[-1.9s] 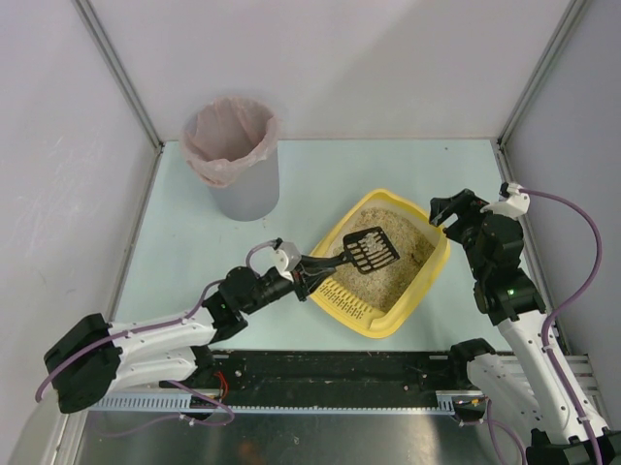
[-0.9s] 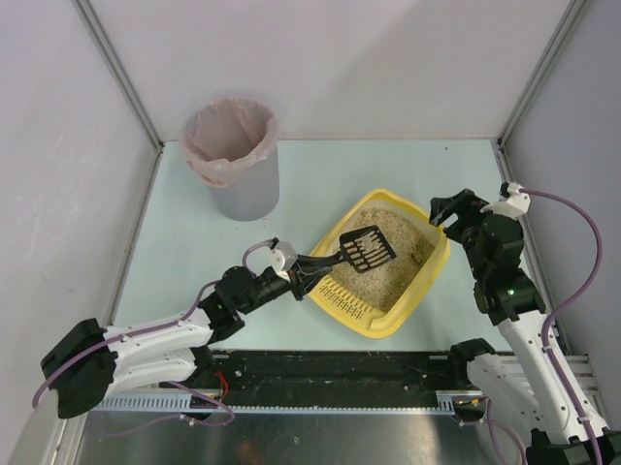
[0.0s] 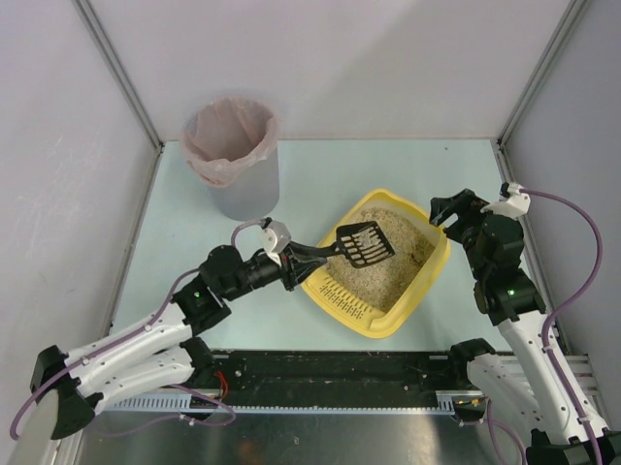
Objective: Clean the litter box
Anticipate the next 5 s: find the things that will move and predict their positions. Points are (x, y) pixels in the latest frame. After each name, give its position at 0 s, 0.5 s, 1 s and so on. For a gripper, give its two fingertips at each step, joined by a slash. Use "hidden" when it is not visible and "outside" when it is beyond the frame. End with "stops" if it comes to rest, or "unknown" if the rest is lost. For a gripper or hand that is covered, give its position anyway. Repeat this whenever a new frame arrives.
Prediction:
black slotted litter scoop: (357, 246) (341, 214) (315, 163) (264, 135) (232, 122) (233, 132) (234, 143) hidden (227, 138) (219, 124) (221, 143)
robot's left gripper: (322, 252)/(326, 257) (306, 220)/(310, 226) (284, 169)/(289, 173) (232, 131)/(239, 133) (211, 132)/(218, 133) (207, 132)/(214, 134) (218, 137)/(225, 141) (221, 141)/(227, 146) (233, 151)/(237, 157) (227, 137)/(232, 143) (232, 162)/(237, 167)

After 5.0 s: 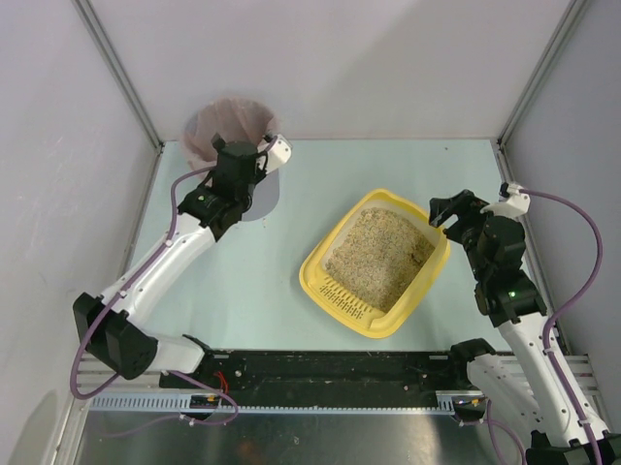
black slotted litter scoop: (221, 145) (220, 129) (217, 126) (243, 127) (314, 167) (356, 222) (364, 264) (368, 286) (376, 290) (382, 290) (386, 288)
robot's left gripper: (232, 162)/(237, 167) (222, 145)/(229, 150) (222, 149)/(229, 153) (222, 132)/(230, 135) (294, 173)/(300, 178) (338, 224)/(343, 230) (343, 268)/(347, 274) (350, 278)/(354, 283) (359, 281)/(363, 286) (366, 281)/(371, 286) (368, 282)/(372, 286)

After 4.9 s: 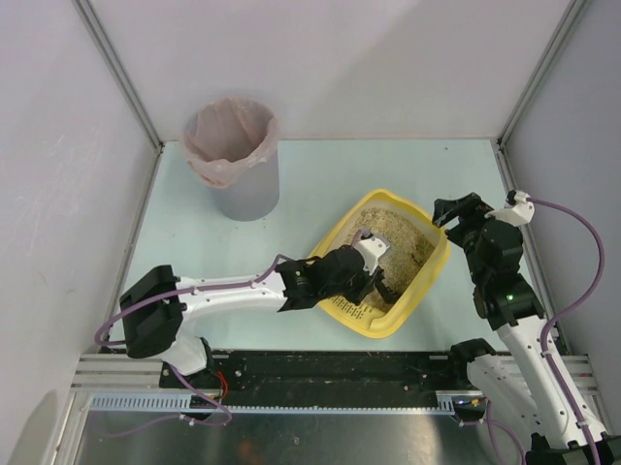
black slotted litter scoop: (385, 289) (391, 283) (398, 278) (404, 275) (404, 273) (398, 271) (389, 264) (378, 257) (375, 254) (371, 258) (371, 260)
robot's left gripper: (367, 282)/(372, 287) (373, 279)/(379, 283) (381, 276)/(386, 281) (378, 283)/(383, 287) (377, 282)/(382, 286) (372, 280)/(377, 285) (362, 275)/(366, 280) (351, 272)/(356, 277) (345, 275)/(350, 281) (339, 280)/(343, 286) (338, 281)/(342, 286)

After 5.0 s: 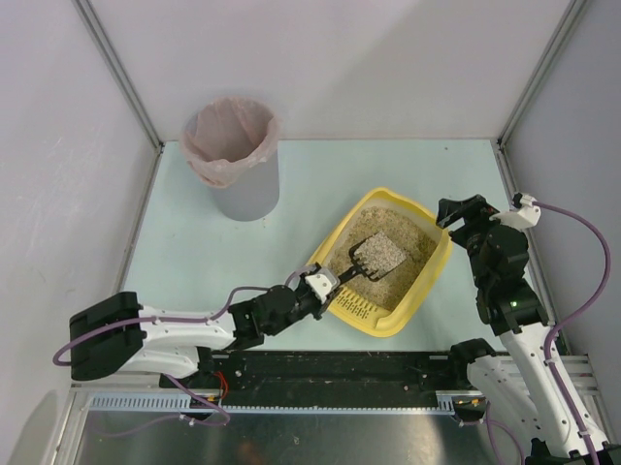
black slotted litter scoop: (371, 260) (370, 262) (369, 264) (368, 268) (367, 274) (365, 278) (363, 275) (364, 273) (366, 271) (371, 269) (356, 242)
robot's left gripper: (338, 280)/(342, 286) (337, 282)/(341, 287) (335, 285)/(339, 291) (334, 285)/(339, 290) (331, 292)/(335, 298) (329, 296)/(333, 302) (327, 294)/(331, 300) (329, 293)/(333, 299) (329, 291)/(333, 297) (333, 289)/(337, 296) (325, 272)/(330, 278)

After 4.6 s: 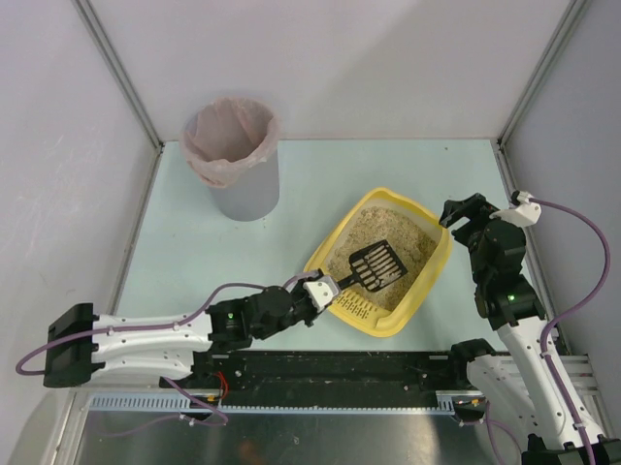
black slotted litter scoop: (372, 268) (353, 238) (319, 198) (275, 160) (231, 121) (220, 111) (219, 105) (215, 99) (226, 92) (237, 86) (270, 130)
robot's left gripper: (333, 287)/(337, 294) (321, 265)/(325, 271) (280, 207)/(286, 212) (213, 121)/(221, 124) (203, 134)/(209, 140) (203, 138)/(206, 145) (206, 147)/(207, 153) (197, 127)/(200, 133) (212, 146)/(215, 152) (212, 130)/(220, 135) (246, 169)/(254, 172)

